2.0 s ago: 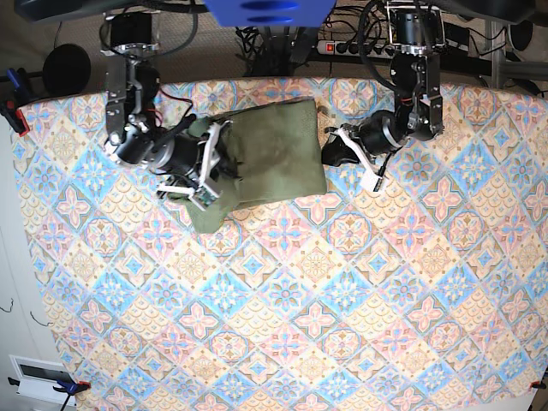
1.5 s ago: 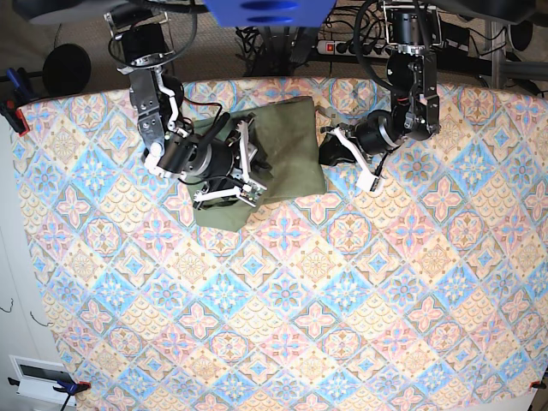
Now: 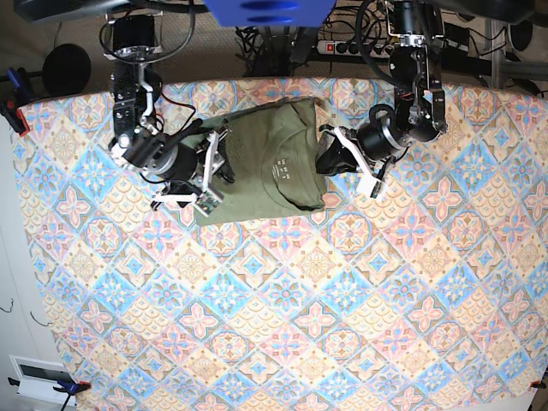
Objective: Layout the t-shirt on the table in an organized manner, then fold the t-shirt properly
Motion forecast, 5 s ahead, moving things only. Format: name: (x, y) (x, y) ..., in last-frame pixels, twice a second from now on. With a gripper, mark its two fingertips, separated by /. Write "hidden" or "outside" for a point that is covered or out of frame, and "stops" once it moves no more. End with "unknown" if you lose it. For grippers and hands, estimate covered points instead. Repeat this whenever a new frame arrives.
robot's left gripper: (320, 161)/(320, 161) (292, 122)/(281, 114) (292, 121)/(277, 110) (283, 121)/(269, 111) (277, 113)/(276, 112) (301, 110)/(300, 109) (310, 108)/(306, 105) (348, 120)/(336, 114) (290, 97)/(290, 97) (289, 94)/(289, 94) (298, 120)/(298, 119)
robot's right gripper: (224, 172)/(211, 185) (244, 154)/(233, 169) (243, 154)/(232, 169) (243, 154)/(232, 169) (243, 154)/(232, 169) (241, 154)/(230, 169) (241, 154)/(230, 169) (223, 175)/(211, 189) (214, 222)/(211, 224) (216, 222)/(213, 224) (200, 193)/(198, 195)

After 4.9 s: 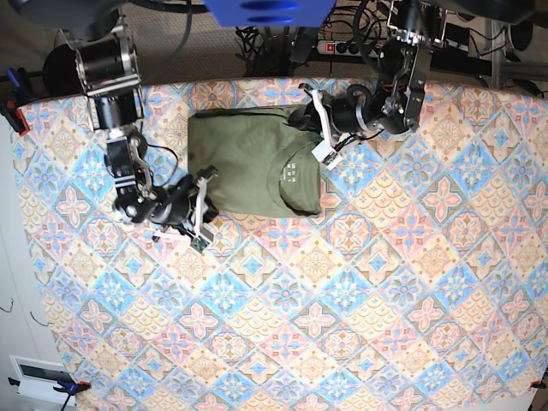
olive green t-shirt: (254, 161) (239, 162) (221, 172) (218, 176) (218, 177) (218, 178) (217, 179) (198, 195) (174, 218) (163, 227) (164, 224)
robot's left gripper: (298, 115)/(298, 115) (300, 156)/(299, 156) (265, 190)/(265, 190) (249, 216)/(248, 216) (307, 204)/(307, 204) (313, 196)/(312, 196) (313, 192)/(313, 192) (308, 192)/(308, 192) stops
robot's right gripper: (207, 201)/(204, 203) (170, 161)/(167, 163) (147, 134)/(145, 137) (191, 165)/(188, 167) (243, 182)/(240, 185) (261, 141)/(259, 143) (263, 144)/(261, 146) (217, 165)/(215, 166) (198, 197)/(196, 199) (187, 189)/(184, 191) (199, 178)/(196, 180)

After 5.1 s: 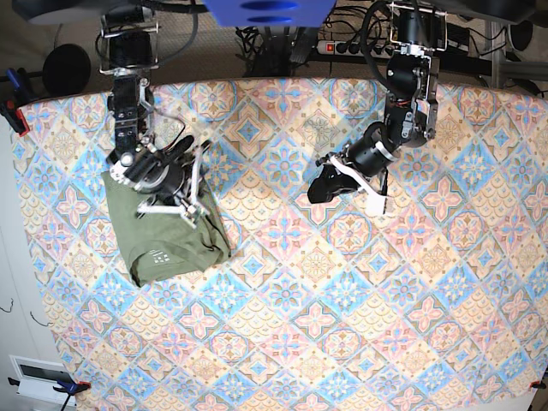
olive green t-shirt: (164, 223) (169, 219) (174, 215) (178, 214) (182, 215) stops
robot's left gripper: (307, 191)/(307, 191) (307, 185)/(306, 185) (307, 182)/(306, 182) (306, 181)/(306, 181) (306, 180)/(305, 180) (304, 173)/(303, 173) (316, 146)/(316, 145) (370, 99)/(369, 99) (402, 35)/(401, 35) (386, 22)/(386, 22) (366, 18)/(365, 18)
robot's right gripper: (191, 193)/(189, 195) (153, 223)/(150, 225) (169, 208)/(166, 209) (191, 211)/(189, 213) (203, 195)/(201, 197) (208, 223)/(205, 225) (145, 163)/(142, 164) (116, 109)/(113, 110) (114, 28)/(111, 29) (144, 7)/(141, 8) (177, 18)/(175, 18)

